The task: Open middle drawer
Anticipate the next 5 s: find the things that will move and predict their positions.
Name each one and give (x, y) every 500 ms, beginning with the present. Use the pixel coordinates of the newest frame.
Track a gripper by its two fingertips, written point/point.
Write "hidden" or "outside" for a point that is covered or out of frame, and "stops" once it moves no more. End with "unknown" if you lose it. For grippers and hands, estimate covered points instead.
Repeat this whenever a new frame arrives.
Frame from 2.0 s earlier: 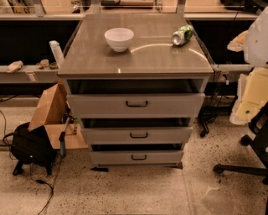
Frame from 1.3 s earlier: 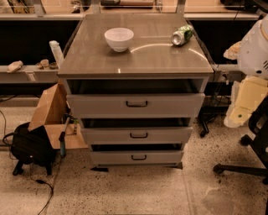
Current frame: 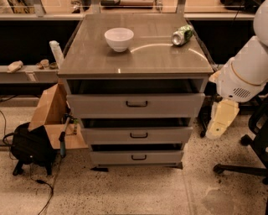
robot gripper: (209, 79)/(211, 137) (201, 84)/(209, 139) (191, 92)/(208, 143) (184, 96)/(207, 146) (185, 98)/(207, 149) (184, 105)/(203, 154) (182, 110)/(198, 157) (180, 115)/(192, 160) (178, 118)/(188, 161) (178, 121)/(187, 164) (178, 126)/(183, 167)

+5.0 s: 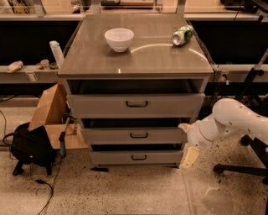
gray drawer with black handle: (137, 131) (137, 131) (137, 131) (137, 131) (137, 131) (137, 131) (137, 131) (137, 134) (137, 138) stops
robot gripper: (178, 126)/(183, 167) (176, 125)/(178, 166) (174, 124)/(175, 163) (173, 124)/(173, 160) (171, 124)/(170, 157) (170, 125)/(168, 154) (169, 125)/(166, 150) (167, 129)/(166, 142) (166, 137)/(166, 144) (164, 138)/(165, 141) (165, 134)/(165, 136)

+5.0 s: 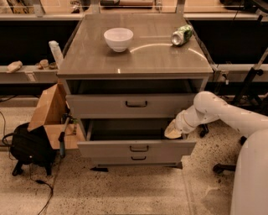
robot gripper: (165, 134)/(165, 136) (166, 121)/(166, 141) (167, 117)/(167, 145) (166, 119)/(166, 143) (164, 128)/(164, 136) (163, 133)/(163, 137) (162, 135)/(162, 138) (160, 136)/(160, 139) (158, 136)/(159, 139) (157, 136)/(158, 139) (161, 140)/(162, 143)

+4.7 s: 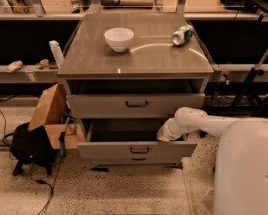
gray drawer with black handle: (137, 139) (137, 143) (137, 146) (137, 146) (137, 146) (137, 146) (137, 146) (137, 146) (137, 148) (137, 150) (138, 152)
robot gripper: (157, 136)/(158, 139) (164, 143)/(165, 145) (170, 149)/(171, 152) (178, 156)/(178, 159) (177, 155)/(177, 158) (174, 153)/(175, 156) (170, 148)/(171, 151) (166, 144)/(167, 147) (167, 148)/(168, 150) (170, 153)/(171, 156) (173, 157)/(174, 160)

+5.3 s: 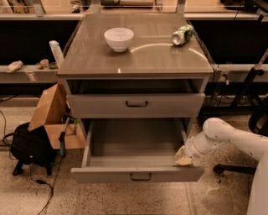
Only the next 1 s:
gray drawer with black handle: (138, 153) (138, 154) (138, 159)
robot gripper: (175, 159)/(175, 162) (175, 155)/(176, 166) (178, 142)/(178, 177)

